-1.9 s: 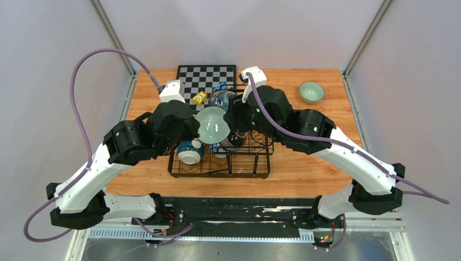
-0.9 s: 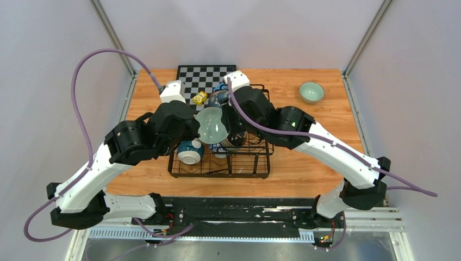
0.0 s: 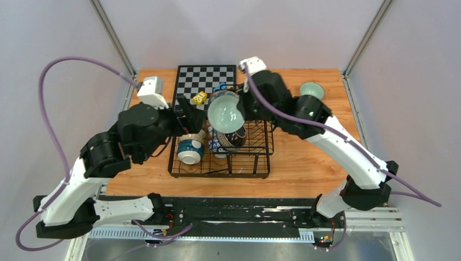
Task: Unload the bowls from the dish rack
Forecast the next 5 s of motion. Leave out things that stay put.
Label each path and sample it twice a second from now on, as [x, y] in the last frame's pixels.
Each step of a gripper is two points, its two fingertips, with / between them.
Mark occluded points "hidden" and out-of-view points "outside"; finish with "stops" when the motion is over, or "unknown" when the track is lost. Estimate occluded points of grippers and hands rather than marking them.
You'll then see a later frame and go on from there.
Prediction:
pale green bowl: [226, 114] [313, 75] [314, 80] [314, 84] [312, 86] [311, 87] stops
robot's left gripper: [181, 113]/[205, 111] [141, 131]/[164, 127] [135, 142]/[157, 137] [136, 146]/[157, 142] [139, 146]/[160, 141] [142, 146]/[164, 141] [145, 146]/[167, 140] [147, 146]/[168, 141] stops
robot's right gripper: [239, 106]/[239, 106] [325, 79]/[325, 79] [323, 88]/[323, 88] [322, 92]/[322, 92] [320, 92]/[320, 92] [318, 92]/[319, 92] [318, 94]/[319, 94] [319, 94]/[319, 95] [318, 93]/[321, 96] [319, 88]/[323, 92] [320, 88]/[324, 92]

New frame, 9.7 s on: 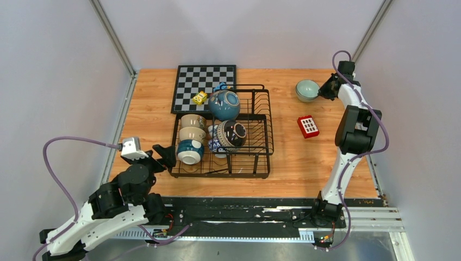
robot's left gripper: [153, 150]/[174, 145] [152, 150]/[173, 145] [153, 150]/[173, 145] [156, 137]/[179, 135] [171, 121]/[195, 122] [177, 101]/[194, 95] [189, 102]/[199, 97] [193, 100]/[201, 98] [209, 104]/[212, 99] stops
robot's right gripper: [319, 94]/[319, 94] [319, 94]/[320, 94] [320, 83]/[326, 89] [304, 66]/[312, 70] [294, 123]/[307, 127] [289, 130]/[300, 132] [284, 120]/[296, 121] [276, 112]/[287, 111] [260, 108]/[269, 106] [238, 100]/[247, 98] [233, 101]/[243, 100]

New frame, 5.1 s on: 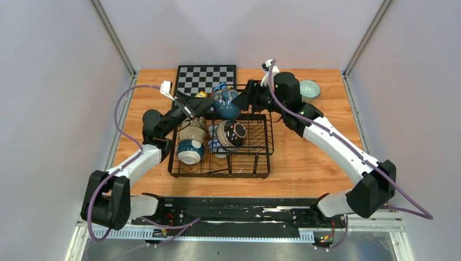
dark blue bowl with beige interior: [227, 105] [225, 104] [225, 103] [226, 102] [227, 101] [229, 95] [232, 84] [236, 82] [225, 98] [228, 132] [237, 163]
robot's left gripper: [213, 103]/[213, 99] [215, 102]/[215, 98] [218, 100]/[218, 98] [222, 99]/[222, 97] [227, 97]/[227, 97] [229, 95]/[228, 95] [230, 79]/[229, 79] [232, 75]/[232, 75] [226, 102]/[227, 103] [236, 157]/[236, 159] [234, 181]/[233, 182]
robot's right gripper: [232, 101]/[242, 100] [230, 102]/[239, 101] [231, 102]/[240, 101] [232, 102]/[241, 101] [232, 101]/[240, 99] [234, 99]/[244, 98] [256, 92]/[266, 90] [282, 112]/[294, 107] [287, 122]/[299, 117] [288, 127]/[299, 121] [271, 135]/[280, 127]

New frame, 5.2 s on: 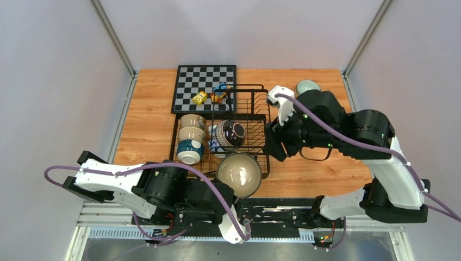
dark blue bowl with beige interior: [239, 175] [239, 182] [240, 182] [242, 181] [244, 180] [260, 157] [289, 110] [308, 90] [301, 93] [291, 97] [284, 98]
robot's left gripper: [233, 192]/[232, 193] [231, 197]/[230, 199] [231, 197]/[230, 198] [232, 196]/[231, 197] [238, 193]/[234, 198] [239, 156]/[237, 189] [238, 148]/[245, 180] [206, 127]/[229, 150] [185, 126]/[211, 142] [175, 129]/[201, 140] [174, 130]/[200, 141]
robot's right gripper: [264, 150]/[273, 140] [254, 164]/[262, 152] [253, 169]/[259, 160] [254, 172]/[258, 165] [254, 165]/[254, 165] [266, 142]/[267, 142] [306, 103]/[306, 102] [327, 100]/[327, 100] [311, 104]/[311, 104] [295, 110]/[295, 110] [289, 109]/[289, 110]

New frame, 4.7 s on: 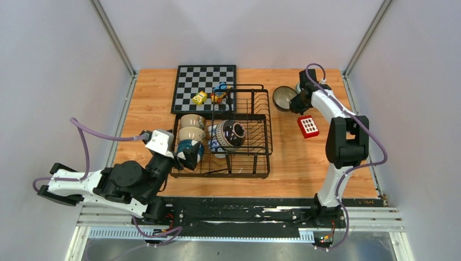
robot's left gripper: [174, 130]/[201, 140] [172, 132]/[198, 141] [172, 133]/[198, 142] [171, 134]/[197, 142] [172, 134]/[198, 143] [178, 135]/[204, 145] [188, 129]/[214, 143] [197, 107]/[220, 114] [206, 129]/[217, 132] [206, 130]/[214, 128] [212, 130]/[216, 127]
robot's right gripper: [291, 110]/[291, 110] [288, 112]/[288, 112] [287, 110]/[287, 110] [285, 107]/[286, 109] [281, 102]/[287, 107] [283, 98]/[293, 105] [303, 96]/[316, 102] [274, 114]/[282, 112] [246, 128]/[252, 123] [241, 126]/[249, 122] [238, 126]/[248, 121]

